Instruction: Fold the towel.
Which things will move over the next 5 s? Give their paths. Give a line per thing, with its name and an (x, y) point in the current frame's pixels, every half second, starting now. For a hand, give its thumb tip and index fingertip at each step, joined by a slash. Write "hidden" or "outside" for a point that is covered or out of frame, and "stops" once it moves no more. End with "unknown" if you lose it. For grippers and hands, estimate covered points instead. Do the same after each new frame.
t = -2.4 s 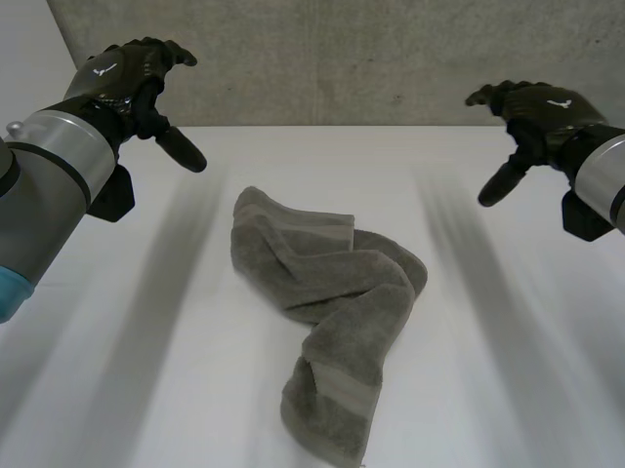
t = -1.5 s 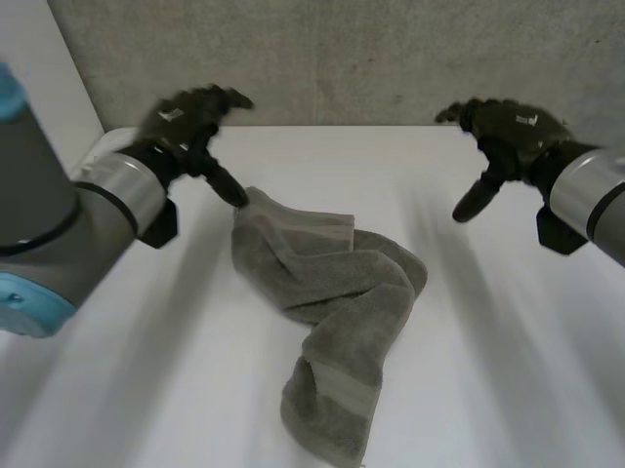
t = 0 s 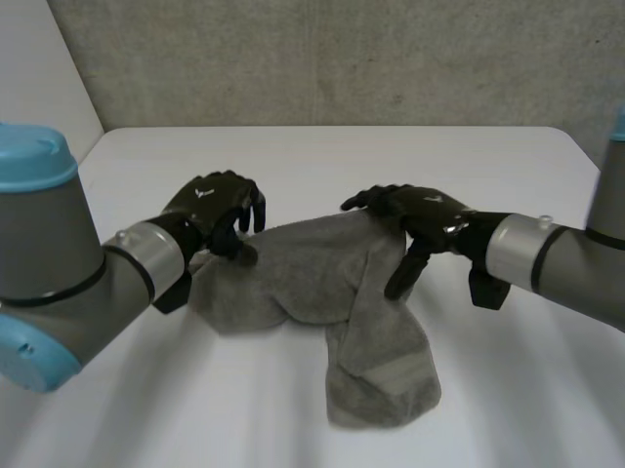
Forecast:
gray towel: (325, 302) (325, 319) (327, 321) (344, 221) (348, 198) (341, 261) (348, 279) (348, 289) (342, 293) (335, 299) (324, 307)
left hand: (251, 258)/(259, 228) (283, 270)/(309, 223) (275, 302)/(295, 285) (226, 145)/(241, 134) (218, 142)/(237, 123) (244, 249)/(263, 206) (237, 246)/(252, 194) (223, 256)/(238, 214) (208, 268)/(221, 238) (198, 274)/(215, 245) (212, 262)/(247, 190)
right hand: (391, 294)/(344, 207) (421, 308)/(398, 220) (387, 337)/(370, 290) (413, 172)/(395, 143) (408, 153)/(387, 129) (404, 300)/(353, 239) (415, 303)/(365, 213) (410, 292)/(372, 201) (411, 301)/(370, 211) (411, 307)/(369, 218) (410, 305)/(367, 217)

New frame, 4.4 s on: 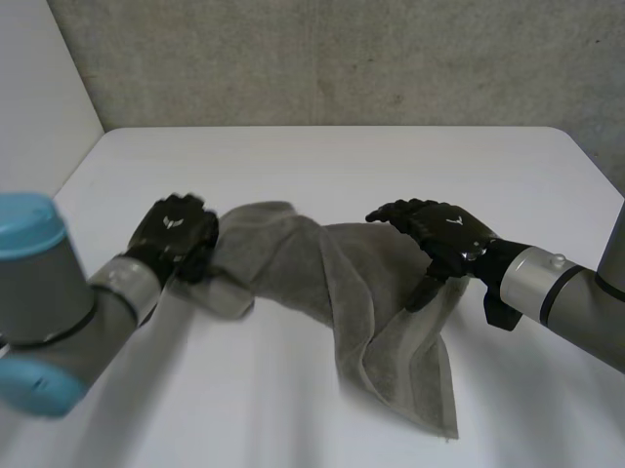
gray towel: (337, 297) (326, 306) (322, 309) stops
left hand: (195, 277)/(208, 256) (209, 264)/(241, 201) (244, 276)/(282, 215) (278, 301)/(313, 261) (248, 325)/(287, 286) (202, 355)/(248, 308) (260, 331)/(314, 272) (283, 344)/(340, 294) (254, 357)/(316, 311) (241, 360)/(296, 312) (250, 339)/(290, 304)
right hand: (411, 307)/(369, 218) (410, 306)/(367, 217) (411, 309)/(367, 221) (412, 314)/(367, 228) (404, 359)/(355, 266) (380, 402)/(328, 310) (416, 368)/(370, 273) (445, 363)/(401, 267) (414, 393)/(365, 299) (381, 421)/(327, 324) (378, 433)/(325, 333)

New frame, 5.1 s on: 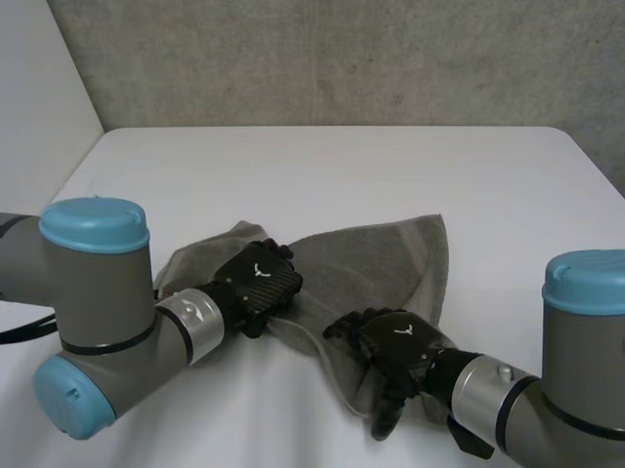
gray towel: (322, 309) (322, 308) (321, 306) (321, 304) (319, 293) (324, 292) (324, 292) (324, 292) (329, 299) stops
left hand: (253, 333)/(289, 302) (263, 300)/(282, 280) (269, 277)/(283, 258) (276, 283)/(289, 266) (274, 285)/(287, 268) (279, 297)/(294, 281) (283, 300)/(299, 283) (281, 301)/(296, 284) (293, 315)/(330, 268) (289, 322)/(338, 259) (260, 319)/(306, 262)
right hand: (379, 435)/(326, 334) (367, 425)/(323, 320) (365, 421)/(330, 314) (356, 413)/(328, 324) (386, 328)/(363, 289) (432, 287)/(398, 198) (364, 334)/(342, 245) (369, 300)/(351, 266) (398, 331)/(377, 306) (417, 350)/(395, 331) (419, 349)/(397, 331)

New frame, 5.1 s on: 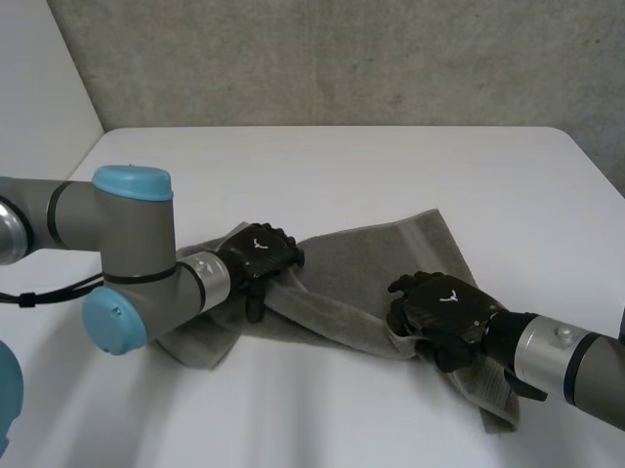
gray towel: (332, 303) (332, 303) (332, 303) (332, 303) (322, 309) (310, 319) (313, 324) (313, 274) (314, 109) (342, 253) (340, 263)
left hand: (254, 319)/(300, 262) (249, 237)/(283, 168) (248, 280)/(282, 224) (243, 293)/(276, 254) (237, 272)/(256, 250) (221, 288)/(243, 257) (216, 317)/(240, 290) (191, 309)/(215, 279) outside (200, 296)/(221, 269) (201, 315)/(225, 276)
right hand: (420, 349)/(397, 331) (419, 350)/(396, 332) (418, 351)/(396, 333) (417, 352)/(395, 335) (422, 344)/(400, 328) (424, 337)/(401, 319) (424, 350)/(400, 332) (450, 350)/(424, 332) outside (437, 283)/(415, 259) (448, 297)/(428, 261)

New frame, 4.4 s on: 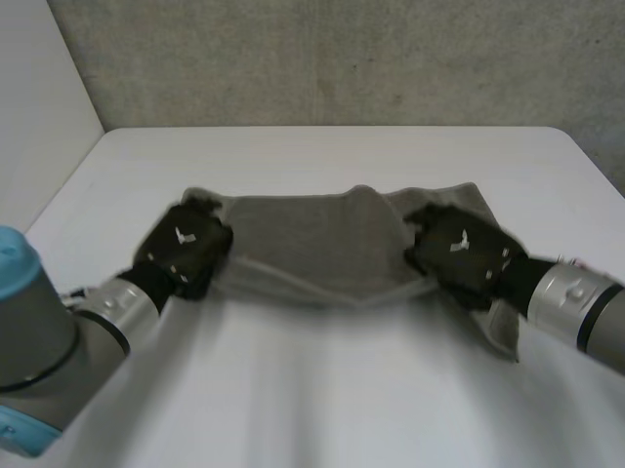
gray towel: (342, 252) (340, 261) (339, 270) (338, 280) (338, 280) (338, 280) (338, 280) (338, 280) (338, 280) (340, 271) (340, 271)
left hand: (200, 292)/(220, 267) (201, 311)/(224, 275) (201, 330)/(228, 282) (202, 348)/(232, 290) (217, 349)/(255, 298) (192, 367)/(243, 318) (151, 391)/(209, 334) (160, 402)/(220, 342) (190, 394)/(252, 337) (113, 394)/(173, 327) (135, 364)/(172, 316)
right hand: (435, 280)/(412, 258) (446, 294)/(425, 260) (457, 308)/(438, 262) (469, 322)/(451, 264) (450, 341)/(426, 280) (443, 348)/(417, 285) (443, 345)/(416, 282) (443, 343)/(415, 279) (445, 343)/(416, 275) (441, 343)/(412, 275) (440, 348)/(409, 280)

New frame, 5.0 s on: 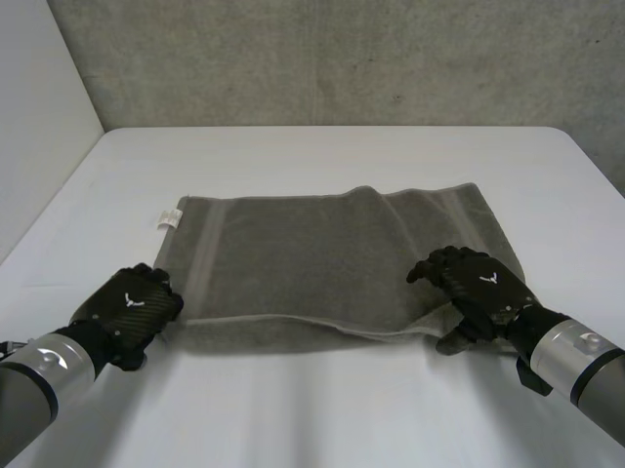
gray towel: (340, 271) (340, 271) (340, 272) (339, 270) (338, 260) (338, 248) (335, 265) (337, 271) (343, 265) (344, 260) (345, 260)
left hand: (135, 364)/(172, 316) (148, 354)/(179, 312) (161, 345)/(185, 308) (169, 331)/(188, 299) (160, 298)/(179, 268) (153, 289)/(172, 258) (146, 283)/(164, 253) (163, 265)/(179, 239) (197, 242)/(208, 220) (201, 231)/(213, 202) (189, 228)/(208, 158)
right hand: (440, 348)/(409, 280) (448, 331)/(423, 276) (456, 314)/(438, 273) (466, 298)/(451, 269) (484, 285)/(461, 262) (509, 251)/(482, 230) (511, 254)/(481, 235) (492, 249)/(462, 230) (461, 229)/(437, 211) (456, 219)/(430, 192) (471, 210)/(434, 139)

